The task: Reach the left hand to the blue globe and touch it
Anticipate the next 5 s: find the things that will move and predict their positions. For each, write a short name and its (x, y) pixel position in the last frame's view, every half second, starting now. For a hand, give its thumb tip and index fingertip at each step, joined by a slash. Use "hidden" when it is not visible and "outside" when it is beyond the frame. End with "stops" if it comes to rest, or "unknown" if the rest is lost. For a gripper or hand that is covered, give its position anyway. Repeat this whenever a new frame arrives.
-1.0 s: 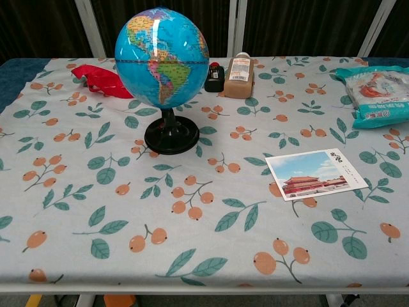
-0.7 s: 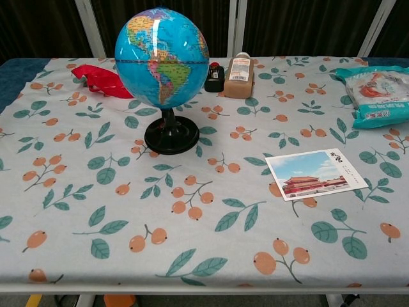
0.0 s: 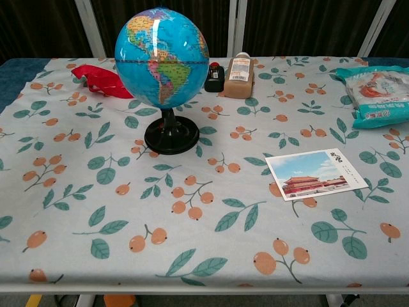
left robot hand: outside (96, 91)/(150, 0) (123, 103)/(186, 13) (114, 111)/(173, 26) (93, 111)/(149, 26) (56, 95)/(104, 4) (115, 95)/(174, 3) (126, 107)/(188, 20) (111, 112)/(171, 28) (74, 113)/(127, 31) outside

